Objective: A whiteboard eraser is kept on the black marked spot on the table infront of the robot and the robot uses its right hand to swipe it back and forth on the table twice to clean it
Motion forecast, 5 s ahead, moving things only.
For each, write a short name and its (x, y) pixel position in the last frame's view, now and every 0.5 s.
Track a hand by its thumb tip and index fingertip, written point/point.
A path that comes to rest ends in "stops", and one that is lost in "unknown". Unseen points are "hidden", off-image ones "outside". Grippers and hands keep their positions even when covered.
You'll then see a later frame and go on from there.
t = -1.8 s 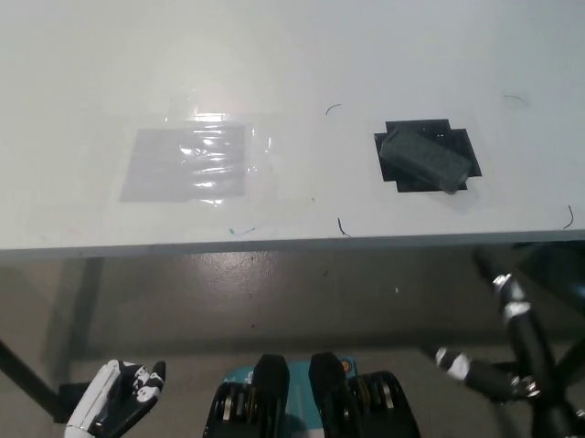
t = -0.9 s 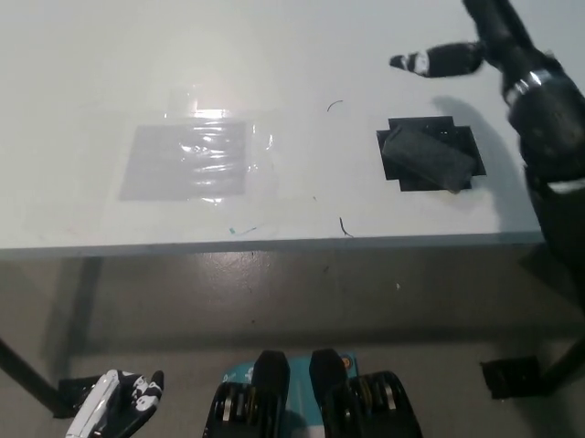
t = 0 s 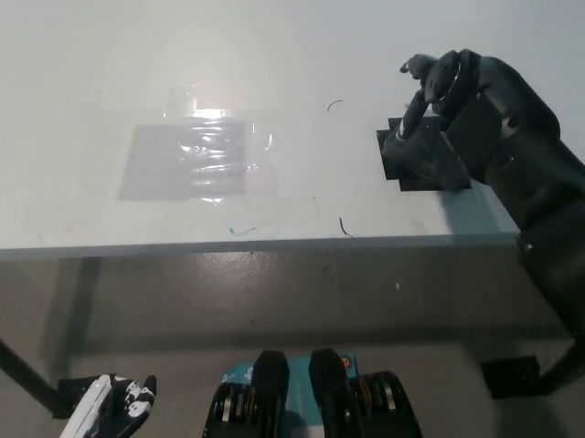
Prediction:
dark grey whiteboard eraser: (427, 159) (427, 159) (427, 159) (427, 156) (431, 142) (417, 148) (373, 163) (220, 202) (271, 185) (418, 166) (532, 154)
left robot hand: (152, 377)/(133, 384) (151, 377)/(133, 384) (149, 379)/(132, 385) (147, 380)/(132, 386) (144, 376)/(133, 384) (144, 373)/(132, 381) (144, 370)/(132, 377) (145, 365)/(133, 372) (143, 359)/(131, 367) stops
right robot hand: (399, 139)/(401, 70) (409, 142)/(410, 77) (407, 172)/(420, 102) (407, 188)/(430, 118) (413, 155)/(444, 93) (399, 161)/(430, 104) (355, 178)/(383, 126) (206, 222)/(225, 162) (260, 203)/(275, 151) (398, 181)/(420, 129) (512, 169)/(538, 119)

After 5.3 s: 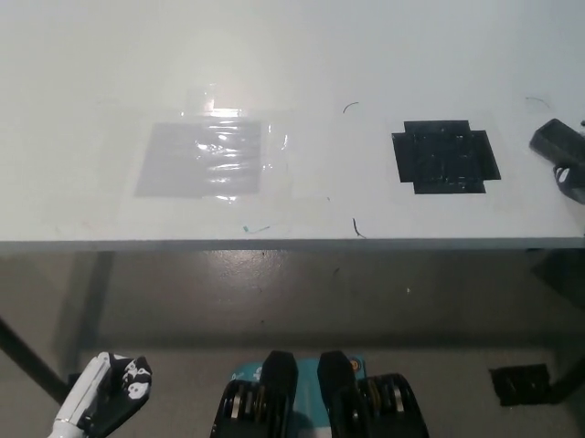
dark grey whiteboard eraser: (571, 154) (525, 151) (404, 149) (394, 148) (411, 146) stops
left robot hand: (143, 359)/(131, 366) (143, 359)/(131, 366) (143, 356)/(131, 364) (142, 358)/(130, 366) (139, 359)/(127, 366) (137, 361)/(125, 368) (139, 365)/(127, 372) (143, 371)/(131, 378) (144, 384)/(132, 392) (143, 395)/(131, 403) (141, 391)/(129, 399)
right robot hand: (559, 172)/(583, 123) (505, 167)/(533, 118) (384, 164)/(406, 117) (378, 166)/(394, 116) (392, 143)/(419, 80) (367, 112)/(412, 39) (384, 190)/(427, 124) (417, 326)/(462, 255) (416, 408)/(476, 323) (410, 400)/(464, 326) (403, 368)/(450, 297)

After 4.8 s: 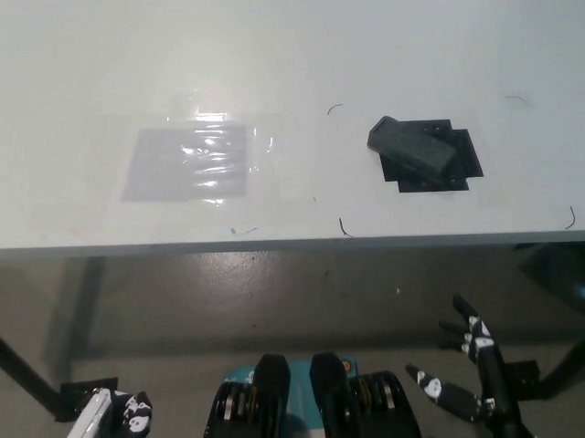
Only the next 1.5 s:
left robot hand: (143, 393)/(131, 401) (138, 389)/(126, 397) (137, 387)/(125, 395) (135, 412)/(123, 420)
right robot hand: (408, 367)/(456, 297) (396, 369)/(441, 297) (393, 369)/(435, 297) (388, 394)/(434, 317)

